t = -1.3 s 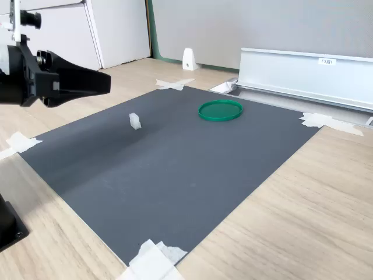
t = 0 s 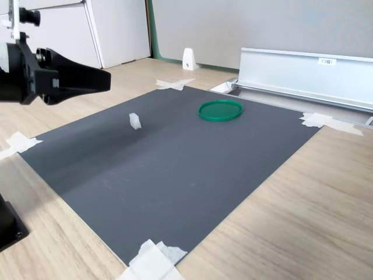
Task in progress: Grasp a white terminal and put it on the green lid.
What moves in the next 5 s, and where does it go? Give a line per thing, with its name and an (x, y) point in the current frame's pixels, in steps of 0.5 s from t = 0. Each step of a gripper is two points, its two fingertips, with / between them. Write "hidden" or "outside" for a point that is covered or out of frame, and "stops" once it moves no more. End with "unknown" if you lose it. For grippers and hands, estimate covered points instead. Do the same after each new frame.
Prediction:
white terminal block: (135, 121) (135, 121) (135, 121) (135, 121) (135, 121) (135, 121) (135, 121) (135, 121) (134, 121) (178, 108) (215, 99)
gripper: (103, 80)/(104, 81) (119, 38)/(121, 38) (126, 49)/(128, 49) (128, 82)/(137, 85) (110, 87)/(140, 91) (118, 105)/(146, 109) (123, 111)/(149, 117) (122, 116)/(147, 123) (128, 120)/(140, 123) (158, 91)/(171, 94) (209, 97)/(223, 99)

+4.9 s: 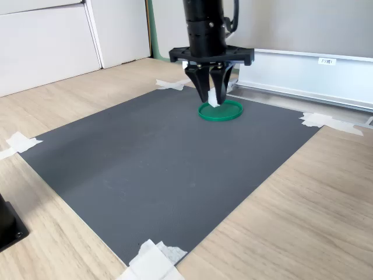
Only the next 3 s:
white terminal block: (214, 97) (218, 103) stops
gripper: (204, 97)/(218, 99) (211, 102)/(225, 105) (210, 99)/(231, 103) (211, 79)/(239, 82) (215, 20)/(220, 20) outside (124, 23)/(124, 23)

